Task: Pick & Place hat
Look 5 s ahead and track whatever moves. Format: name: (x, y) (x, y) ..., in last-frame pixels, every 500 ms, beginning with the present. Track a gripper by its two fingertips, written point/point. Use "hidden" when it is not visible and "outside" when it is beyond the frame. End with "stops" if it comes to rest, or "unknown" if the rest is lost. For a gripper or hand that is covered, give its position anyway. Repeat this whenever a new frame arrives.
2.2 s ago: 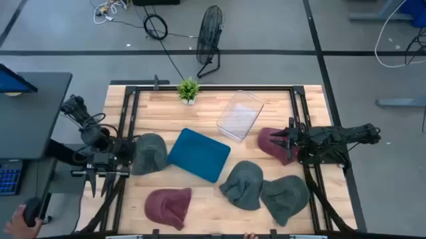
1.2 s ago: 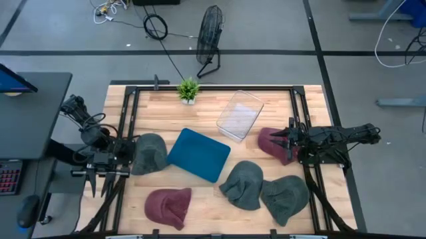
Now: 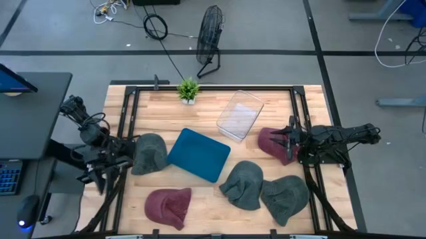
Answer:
maroon cap: (278, 145) (278, 145) (278, 145) (278, 145) (278, 145) (278, 145) (278, 145) (278, 145) (280, 145) (278, 132) (261, 114)
robot's left gripper: (110, 192)/(104, 194) (122, 185)/(116, 189) (127, 182)/(121, 186) (148, 189)/(143, 193) (176, 142)/(176, 147) (178, 133)/(179, 138) (179, 124)/(180, 130) stops
robot's right gripper: (269, 139)/(269, 133) (270, 146)/(270, 140) (277, 130)/(276, 123) (254, 139)/(254, 133) (252, 139)/(252, 133) (256, 130)/(258, 126) (271, 140)/(275, 137) (277, 141)/(283, 139) (277, 142)/(283, 141) (276, 138)/(276, 138) (267, 113)/(267, 113)

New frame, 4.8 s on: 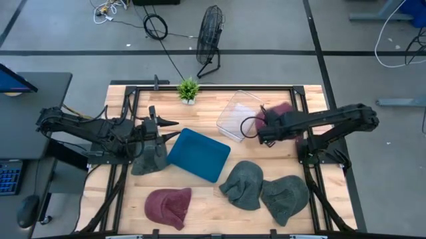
maroon cap: (276, 120) (237, 104) (235, 116) (236, 117) stops
maroon cap: (168, 207) (168, 207) (168, 207) (168, 207) (168, 207) (168, 207) (168, 207) (168, 207) (170, 207) (181, 178) (199, 143)
robot's left gripper: (179, 123)/(181, 132) (179, 123)/(181, 132) (179, 124)/(181, 132) (179, 124)/(181, 132) (180, 131)/(180, 139) (172, 159)/(175, 165) (170, 188)/(173, 194) (166, 197)/(169, 203) (169, 198)/(169, 198) (174, 174)/(174, 174) (191, 133)/(191, 134)
robot's right gripper: (277, 125)/(278, 125) (243, 108)/(243, 108) (241, 117)/(241, 117) (242, 121)/(243, 117) (235, 127)/(236, 119) (237, 137)/(237, 129) (237, 137)/(237, 129) (237, 137)/(237, 129) (236, 137)/(236, 130) (232, 137)/(232, 129) (226, 141)/(226, 132)

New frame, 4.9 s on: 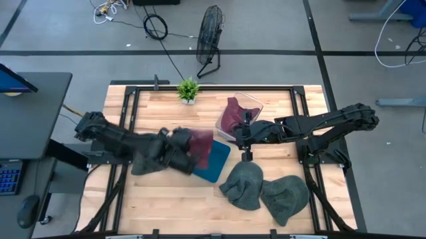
maroon cap: (196, 148) (212, 124) (215, 117) (215, 116) (217, 110) (235, 112) (243, 109) (241, 111) (238, 114) stops
robot's left gripper: (188, 141)/(188, 141) (205, 117)/(205, 117) (211, 114)/(212, 114) (211, 114)/(212, 114) (210, 111)/(213, 113) (209, 108)/(215, 114) (209, 113)/(213, 120) (209, 113)/(213, 120) (209, 113)/(213, 120) (190, 111)/(194, 117) (182, 110)/(185, 115)
robot's right gripper: (227, 141)/(227, 132) (222, 140)/(222, 131) (219, 126)/(220, 119) (220, 122)/(220, 121) (224, 120)/(224, 120) (241, 108)/(241, 107) (248, 104)/(248, 104) (247, 114)/(247, 114) (247, 115)/(248, 111) (234, 117)/(235, 113) (234, 114)/(234, 114)

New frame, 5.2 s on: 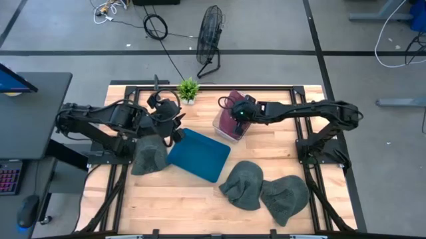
dark grey cap: (149, 155) (149, 155) (149, 155) (150, 155) (150, 155) (153, 154) (169, 150) (184, 145) (199, 148) (205, 155) (200, 156)
robot's left gripper: (182, 109)/(185, 114) (181, 109)/(185, 114) (177, 112)/(180, 117) (153, 137)/(156, 142) (147, 149)/(149, 153) (150, 148)/(150, 150) (145, 144)/(146, 144) (178, 137)/(178, 138) (192, 141)/(192, 141) (196, 149)/(196, 149) (187, 151)/(188, 151)

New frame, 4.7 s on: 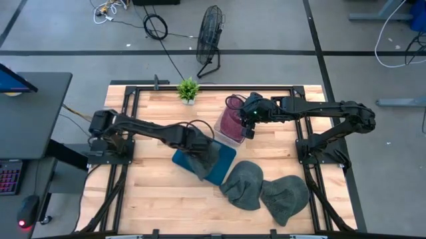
dark grey cap: (243, 186) (243, 186) (243, 186) (243, 186) (243, 186) (243, 185) (245, 181) (247, 181) (239, 170) (221, 156) (207, 151)
robot's left gripper: (193, 151)/(194, 151) (187, 148)/(188, 149) (183, 142)/(188, 145) (180, 133)/(185, 136) (180, 128)/(184, 132) (180, 123)/(185, 127) (180, 123)/(185, 127) (181, 123)/(186, 127) (181, 127)/(185, 132) (174, 126)/(178, 130) (169, 117)/(173, 122)
robot's right gripper: (237, 120)/(239, 113) (238, 120)/(240, 113) (240, 123)/(241, 116) (249, 150)/(250, 143) (248, 173)/(248, 166) (246, 184)/(246, 177) (248, 178)/(249, 171) (249, 174)/(249, 173) (240, 166)/(240, 166) (223, 153)/(223, 153) (206, 145)/(206, 145)

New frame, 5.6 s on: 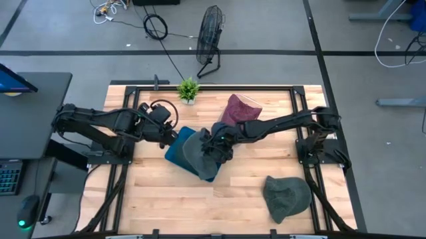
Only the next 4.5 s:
robot's right gripper: (203, 151)/(203, 151) (200, 147)/(199, 146) (203, 151)/(200, 147) (203, 157)/(203, 156) (208, 159)/(208, 159) (221, 155)/(220, 152) (264, 171)/(267, 164) (281, 195)/(286, 192) (289, 195)/(295, 193) (292, 190)/(294, 190)

